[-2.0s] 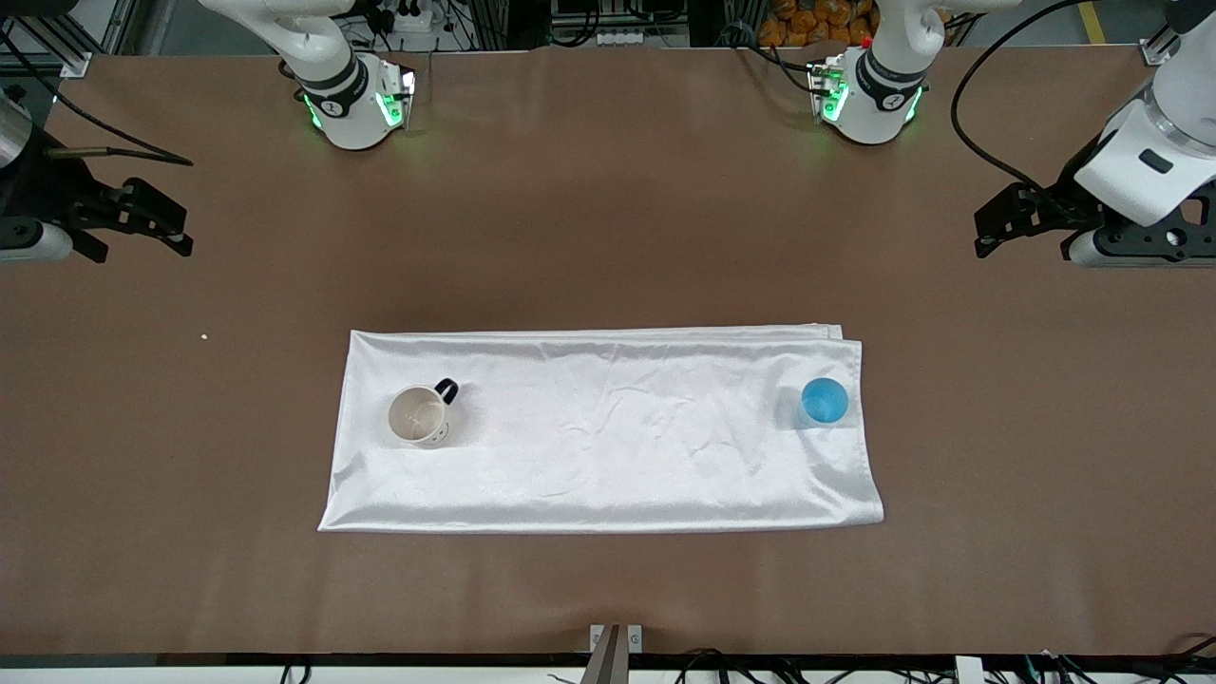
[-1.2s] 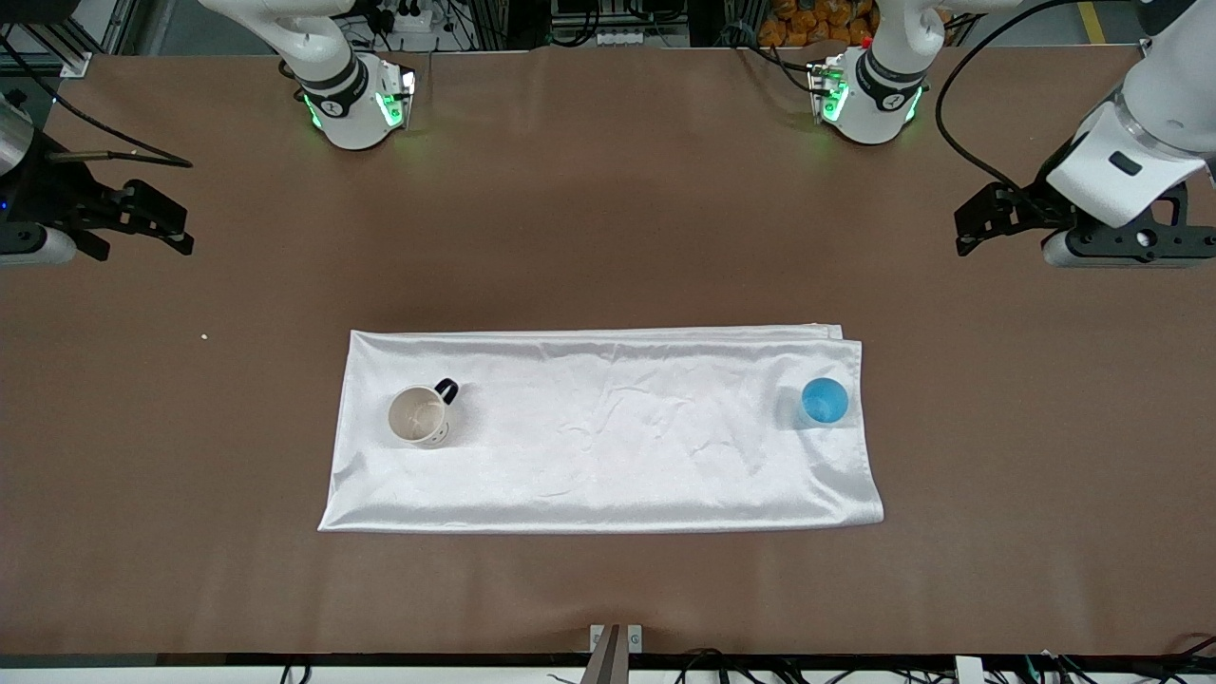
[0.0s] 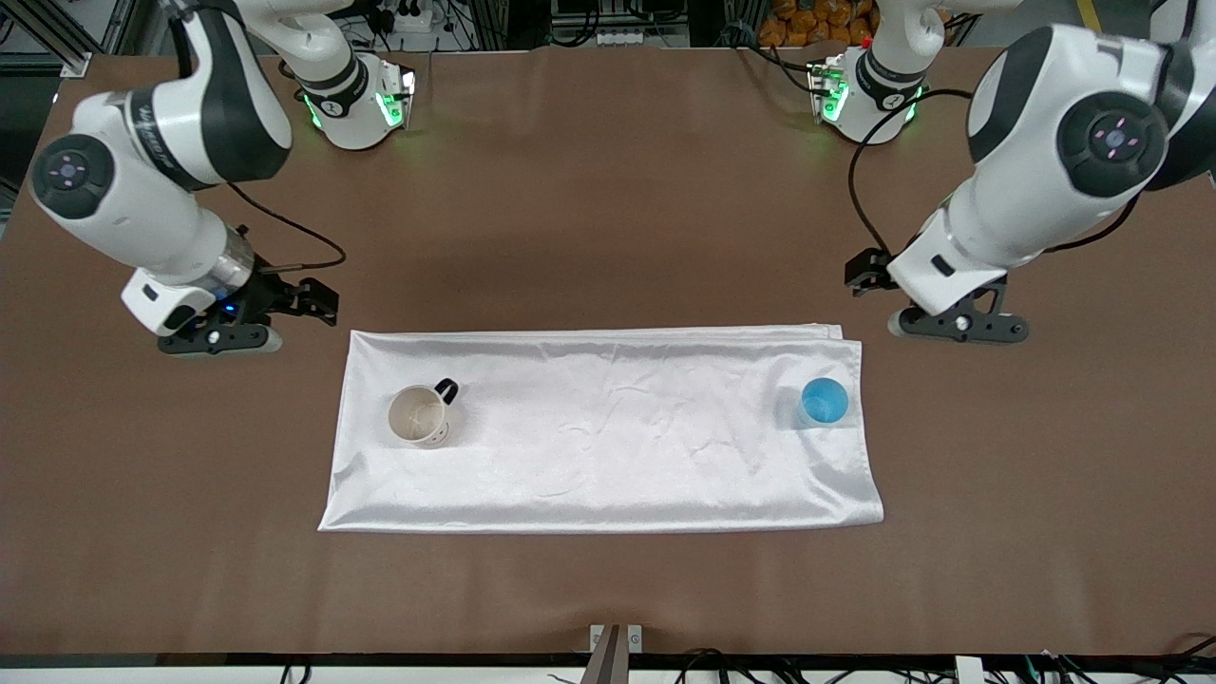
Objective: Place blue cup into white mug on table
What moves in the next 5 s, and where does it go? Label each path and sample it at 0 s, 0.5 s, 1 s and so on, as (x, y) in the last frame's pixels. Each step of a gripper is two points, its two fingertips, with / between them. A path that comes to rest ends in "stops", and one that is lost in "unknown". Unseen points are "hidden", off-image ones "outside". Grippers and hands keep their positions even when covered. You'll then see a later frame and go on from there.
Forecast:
white mug with dark handle: (420, 414) (420, 414) (420, 414) (420, 414) (421, 416) (416, 431) (420, 431) (443, 405) (505, 338) (540, 290) (562, 263)
blue cup: (823, 401) (823, 401) hidden (823, 401) (823, 404) (821, 409) (821, 412) (815, 408) (836, 408) (872, 360) (910, 287)
robot's left gripper: (856, 292)/(926, 298) (813, 326)/(876, 335) (797, 362)/(855, 371) (785, 382)/(840, 391) (773, 384)/(826, 394) (770, 388)/(820, 398) (797, 396)/(809, 399) (796, 396)/(799, 396) (813, 399)/(815, 400) (841, 352)/(844, 352) (896, 264)/(899, 264)
robot's right gripper: (270, 325)/(331, 320) (340, 344)/(394, 346) (375, 358)/(423, 369) (401, 372)/(447, 383) (410, 388)/(455, 399) (424, 408)/(445, 412) (437, 409)/(441, 409) (458, 378)/(463, 379) (521, 313)/(526, 314) (554, 258)/(558, 259) (574, 237)/(578, 238)

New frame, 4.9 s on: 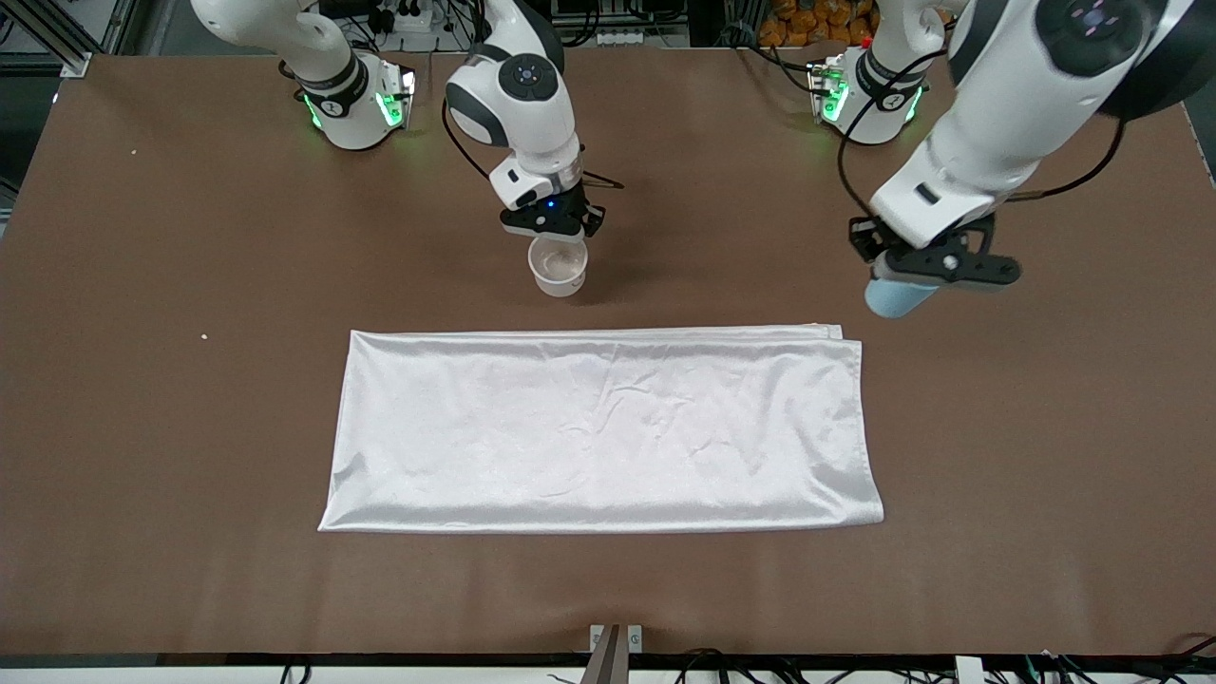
white mug with dark handle: (559, 264) (574, 259) (587, 251) (597, 234) stops
blue cup: (901, 289) (946, 278) (971, 272) (967, 272) (958, 268) (931, 258) (861, 229) (752, 195) (673, 202) (637, 207) (600, 211)
robot's left gripper: (875, 275)/(878, 275) (950, 258)/(953, 258) (944, 254)/(947, 255) (942, 254)/(945, 254) (931, 250)/(934, 251) (905, 241)/(908, 242) (839, 213)/(842, 214) (717, 173)/(720, 174) (643, 183)/(645, 185) (607, 187)/(609, 188) (583, 194)/(585, 196)
robot's right gripper: (570, 240)/(574, 241) (582, 233)/(587, 233) (602, 230)/(606, 231) (604, 212)/(618, 216) (594, 205)/(634, 219) (581, 195)/(625, 211) (488, 279)/(538, 293) (381, 342)/(436, 349) (277, 361)/(337, 366) (250, 368)/(312, 371) (200, 365)/(265, 362)

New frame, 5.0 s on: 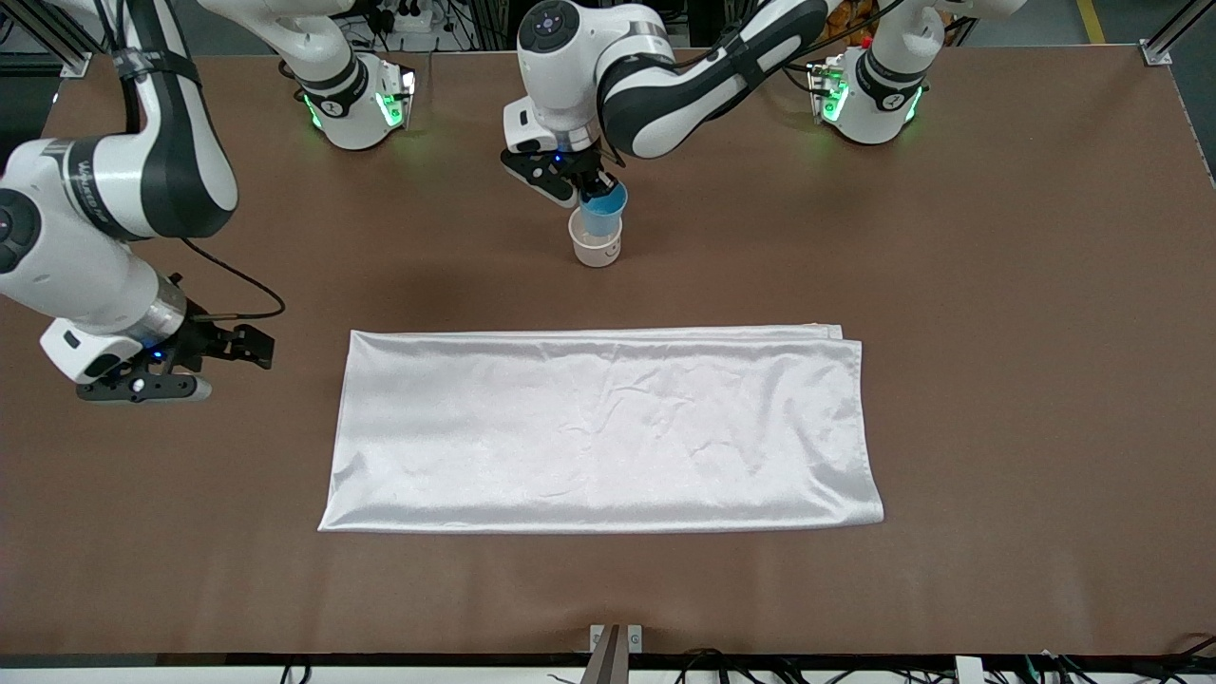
robot's left gripper: (583, 194)/(585, 196) (582, 204)/(583, 205) (579, 199)/(580, 200) (575, 197)/(583, 202) (565, 187)/(601, 209) (595, 169)/(645, 191) (719, 166)/(786, 181) (866, 209)/(945, 215) (937, 233)/(1016, 232) (959, 253)/(1039, 252) (952, 260)/(1031, 262)
robot's right gripper: (200, 365)/(265, 362) (182, 323)/(249, 321) (113, 287)/(189, 288) (80, 260)/(155, 255) (58, 260)/(139, 257) (59, 260)/(139, 258) (54, 260)/(136, 258) (54, 260)/(136, 258) (40, 257)/(121, 256) (79, 263)/(159, 256) (78, 264)/(158, 258)

